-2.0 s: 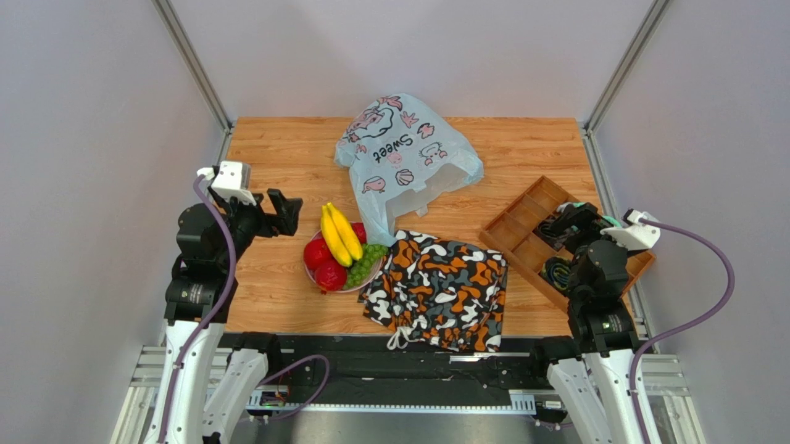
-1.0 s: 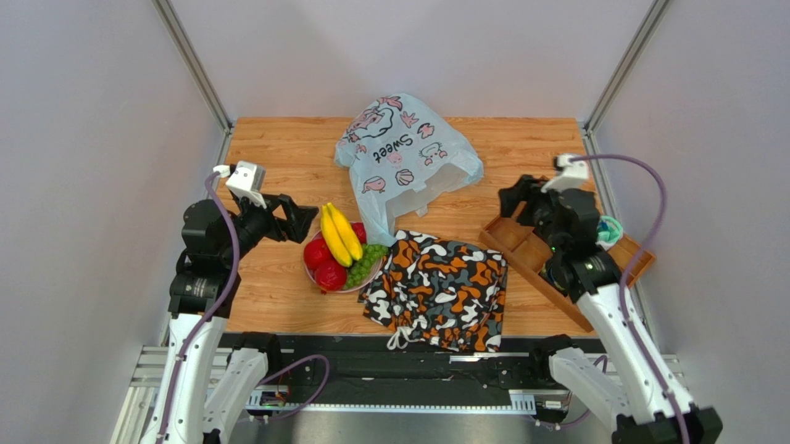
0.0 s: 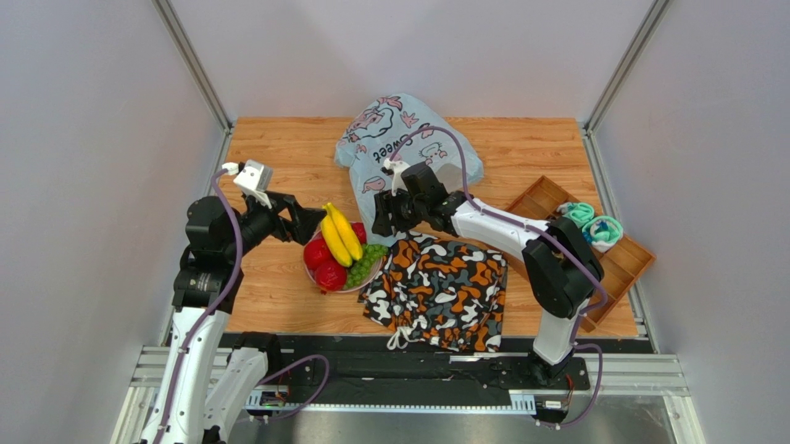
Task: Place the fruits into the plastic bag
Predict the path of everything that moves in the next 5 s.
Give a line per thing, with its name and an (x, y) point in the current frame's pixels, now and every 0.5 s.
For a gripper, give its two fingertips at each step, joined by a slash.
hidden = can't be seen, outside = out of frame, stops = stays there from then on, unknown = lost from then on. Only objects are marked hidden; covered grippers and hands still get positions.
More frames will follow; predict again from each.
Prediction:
light blue plastic bag: (405, 158) (404, 156) (394, 143) (398, 151) (399, 153) (402, 156) (402, 153) (402, 153) (397, 152) (382, 155) (375, 163)
robot's left gripper: (295, 197)/(325, 209) (300, 195)/(328, 207) (316, 174)/(340, 185) (340, 172)/(364, 180) (346, 166)/(369, 174) (369, 169)/(369, 169) (364, 161)/(364, 161) (364, 167)/(364, 167) (360, 165)/(360, 165) (326, 160)/(326, 160) (317, 178)/(317, 178)
robot's right gripper: (373, 231)/(390, 224) (379, 216)/(379, 216) (367, 155)/(367, 155) (357, 146)/(357, 146) (357, 157)/(357, 157) (359, 157)/(360, 158) (412, 158)/(436, 159) (439, 200)/(470, 201) (451, 194)/(459, 193) (451, 156)/(454, 155) (430, 168)/(451, 168)

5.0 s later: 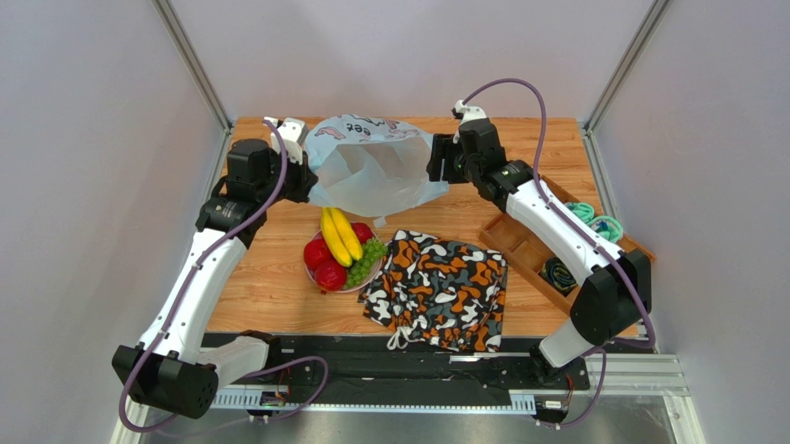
yellow banana bunch: (341, 234) (341, 234) (341, 234) (341, 234) (341, 234) (339, 234) (337, 234) (335, 233) (342, 235) (363, 232) (364, 179)
robot's right gripper: (429, 168)/(453, 168) (405, 180)/(434, 173) (349, 254)/(371, 252) (347, 256)/(367, 257) (346, 257)/(364, 259) (343, 252)/(358, 255) (344, 251)/(354, 254) (342, 249)/(349, 251) (352, 251)/(360, 252) (383, 257)/(391, 255) (376, 200)/(385, 199)

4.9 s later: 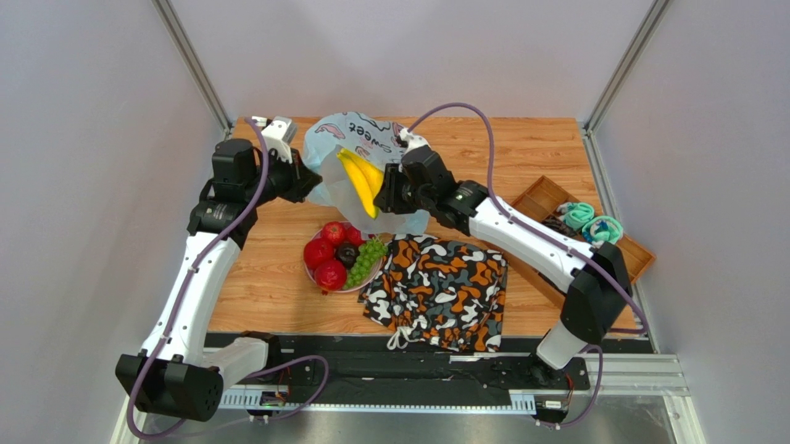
light blue plastic bag: (368, 171) (374, 173) (379, 170) (384, 168) (378, 170) stops
yellow banana bunch: (362, 180) (386, 173) hidden hidden hidden hidden hidden (409, 183) stops
robot's left gripper: (321, 177)/(321, 177) (340, 179)/(340, 179) (344, 173)/(344, 173) (332, 174)/(332, 174) (334, 178)/(334, 178) stops
robot's right gripper: (377, 202)/(386, 201) (384, 178)/(394, 178) (415, 180)/(425, 179) (422, 174)/(431, 173) (419, 189)/(429, 188) (409, 193)/(430, 189) (374, 186)/(394, 180) (349, 252)/(361, 245) (376, 259)/(388, 257) stops

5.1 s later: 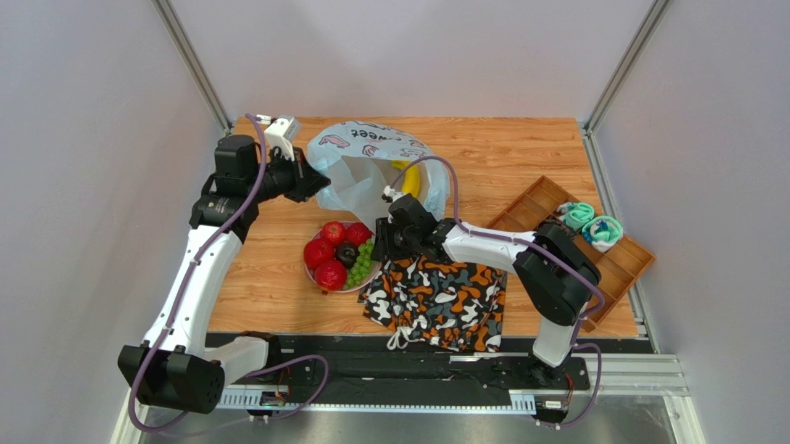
green grape bunch: (364, 261) (364, 261) (364, 259) (364, 250) (367, 244) (380, 221) (393, 204) (388, 192) (382, 194) stops
robot's right gripper: (372, 258)/(381, 256) (374, 257)/(376, 257) (374, 254)/(375, 254) (370, 245)/(370, 245) (374, 250)/(375, 250) (389, 201)/(390, 200) (399, 192)/(400, 191) (391, 176)/(392, 175) (384, 188)/(401, 180) (368, 189)/(389, 175) (415, 218)/(439, 207)

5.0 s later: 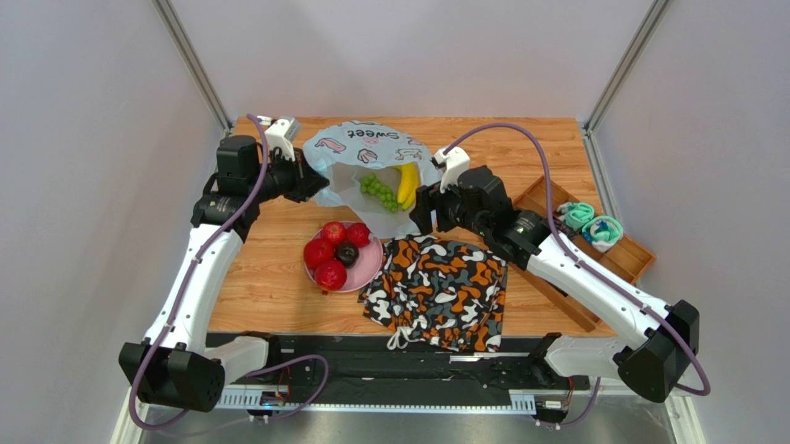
light blue plastic bag: (374, 176) (375, 176) (374, 174) (388, 168) (391, 186) stops
robot's left gripper: (328, 181)/(328, 181) (328, 181)/(328, 181) (328, 180)/(328, 180) (327, 146)/(327, 146) (336, 156)/(336, 156) (333, 162)/(333, 162) stops
robot's right gripper: (412, 215)/(436, 203) (422, 228)/(443, 222) (421, 212)/(421, 212) (434, 131)/(434, 131) (430, 162)/(449, 158) (408, 177)/(434, 162) (319, 288)/(338, 266) (315, 283)/(337, 261) (317, 285)/(341, 261) stops

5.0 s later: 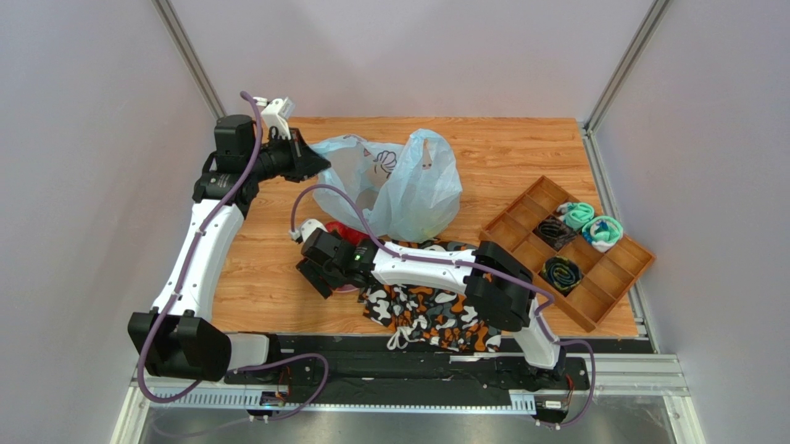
red pomegranate: (331, 275) (332, 270) (351, 163) hidden hidden hidden hidden hidden hidden hidden hidden
robot's right gripper: (323, 285)/(342, 265) (324, 285)/(343, 263) (342, 172)/(366, 158) (344, 175)/(371, 165) (387, 198)/(413, 189) (390, 204)/(420, 194) (382, 203)/(415, 194) (355, 190)/(385, 178) (333, 226)/(354, 203) (318, 266)/(341, 245) (335, 262)/(361, 246)

